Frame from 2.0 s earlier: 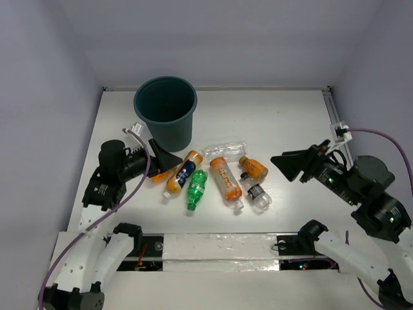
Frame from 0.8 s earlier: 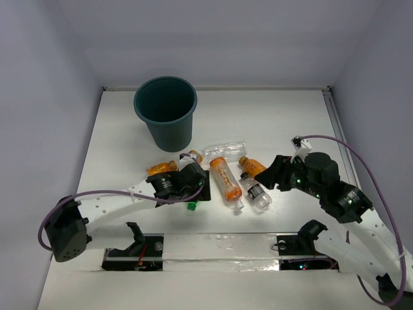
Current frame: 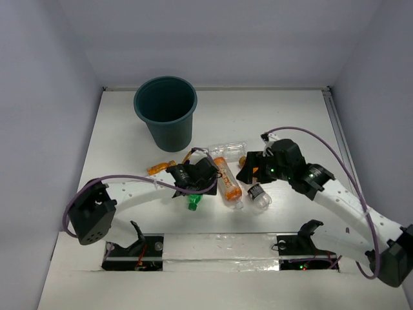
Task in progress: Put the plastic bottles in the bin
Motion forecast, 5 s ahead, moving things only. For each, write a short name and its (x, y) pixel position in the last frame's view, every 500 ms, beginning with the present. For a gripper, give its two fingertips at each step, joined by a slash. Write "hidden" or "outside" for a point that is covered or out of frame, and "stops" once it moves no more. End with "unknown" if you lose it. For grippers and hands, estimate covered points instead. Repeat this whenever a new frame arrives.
green plastic bottle: (197, 189) (197, 189) (197, 192) (183, 157) (169, 121) (161, 115) hidden hidden hidden hidden hidden
tall bottle with orange and white label: (227, 182) (228, 182) (226, 182) (224, 162) (221, 141) (206, 105) (180, 80) (171, 91) (165, 103) (161, 110) (161, 110)
left gripper: (216, 194)/(214, 174) (215, 192)/(194, 181) (208, 196)/(190, 190) (187, 161)/(182, 154) (167, 126)/(175, 119) (152, 112)/(169, 103) (155, 149)/(160, 138) (171, 177)/(179, 168) (177, 172)/(192, 171) (181, 170)/(200, 173) (182, 168)/(201, 171)
right gripper: (236, 178)/(250, 182) (228, 174)/(244, 176) (218, 176)/(234, 173) (215, 155)/(230, 153) (212, 134)/(226, 132) (198, 97)/(210, 97) (173, 68)/(186, 74) (172, 77)/(185, 83) (210, 106)/(216, 107) (235, 145)/(237, 144) (232, 162)/(240, 165)

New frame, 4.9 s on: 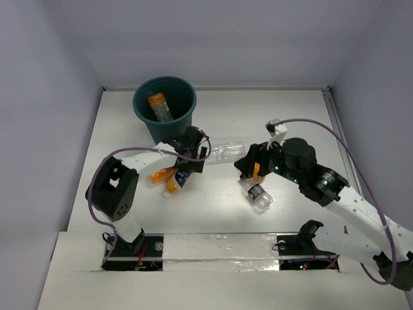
tall bottle with blue and orange label: (183, 173) (188, 170) (185, 145) (157, 100) (150, 70) (155, 69) (171, 106) (176, 112) stops
clear bottle with white cap: (223, 153) (223, 154) (223, 154) (223, 153) (225, 152) (230, 149) (235, 144) (241, 130) (230, 109) (193, 74) (172, 70)
left gripper: (182, 169)/(201, 172) (183, 164)/(199, 167) (184, 146)/(195, 138) (153, 104)/(166, 93) (147, 78)/(161, 69) (152, 78)/(167, 72) (154, 92)/(174, 82) (154, 106)/(162, 91) (155, 132)/(160, 116) (161, 157)/(171, 146) (163, 170)/(176, 161)
right gripper: (234, 165)/(240, 168) (223, 151)/(239, 154) (216, 148)/(229, 142) (215, 154)/(228, 145) (216, 154)/(229, 143) (219, 149)/(231, 139) (222, 143)/(235, 135) (229, 129)/(243, 123) (220, 106)/(234, 103) (187, 66)/(199, 69) (164, 63)/(178, 69)

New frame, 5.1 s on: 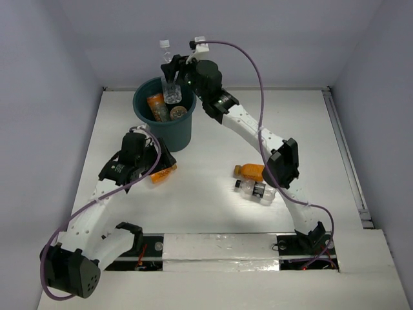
clear bottle with white cap: (170, 74) (174, 80) (174, 98) (179, 103) (179, 101) stops
small orange bottle: (161, 171) (161, 171) (161, 171) (161, 171) (161, 171) (161, 168) (161, 165) (161, 165) (161, 165) (161, 165) (165, 161)
left gripper: (163, 170)/(177, 161) (161, 171)/(175, 162) (154, 171)/(170, 163) (150, 169)/(168, 162) (151, 169)/(177, 167) (146, 172)/(179, 176) (149, 174)/(184, 171) (151, 170)/(172, 160) (151, 170)/(168, 159) (154, 170)/(171, 160) (157, 170)/(168, 163)
right gripper: (161, 68)/(176, 74) (165, 79)/(179, 80) (166, 94)/(186, 94) (209, 63)/(212, 62) (243, 140)/(257, 134) (257, 179)/(268, 174) (256, 187)/(260, 185) (250, 190)/(254, 188) (252, 190)/(255, 187) (250, 192)/(256, 191) (249, 189)/(265, 196)

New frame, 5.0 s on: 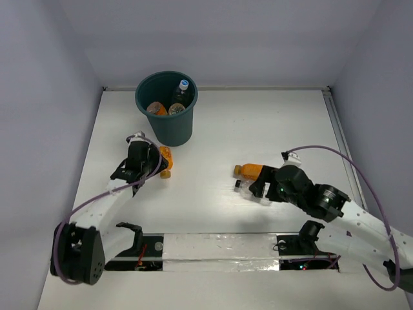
small orange bottle: (165, 161) (170, 120) (165, 81) (158, 98) hidden (155, 110) stops
small orange bottle: (250, 172) (250, 172) (250, 172) (250, 172) (250, 172) (252, 172) (252, 169) (248, 161) (208, 105) (177, 86) (163, 98)
left gripper: (157, 170)/(168, 163) (164, 134)/(174, 125) (158, 93)/(170, 85) (154, 93)/(174, 84) (160, 110)/(174, 95) (172, 145)/(185, 132) (203, 177)/(205, 174) (200, 187)/(203, 183) (196, 196)/(198, 194) (195, 202)/(198, 199) (207, 201)/(208, 196)
right gripper: (249, 189)/(265, 196) (248, 176)/(261, 178) (246, 168)/(260, 164) (246, 168)/(266, 160) (245, 171)/(266, 162) (245, 174)/(264, 166) (243, 171)/(261, 164) (241, 162)/(258, 156) (200, 106)/(216, 106) (170, 80)/(186, 86) (176, 78)/(190, 82)

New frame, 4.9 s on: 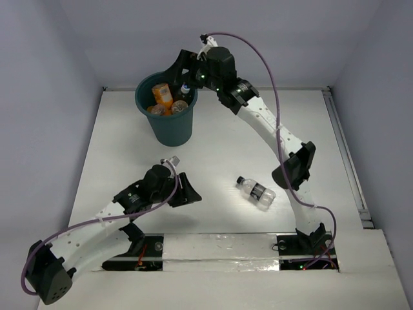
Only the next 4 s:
clear bottle with black label: (257, 191) (257, 191) (257, 191) (261, 187) (248, 180) (202, 111) (174, 98) (165, 96) (165, 94)
left gripper: (199, 200)/(201, 198) (241, 206)/(235, 190) (237, 205)/(257, 192) (256, 198)/(276, 184) (248, 190)/(264, 178) (203, 123)/(217, 108) (171, 105)/(187, 95) (153, 99)/(176, 84) (147, 101)/(159, 73)
right gripper: (164, 75)/(181, 81) (226, 90)/(227, 87) (252, 146)/(270, 138) (266, 166)/(279, 154) (267, 172)/(278, 159) (272, 168)/(285, 158) (266, 163)/(272, 158) (269, 153)/(270, 150) (305, 142)/(308, 139)

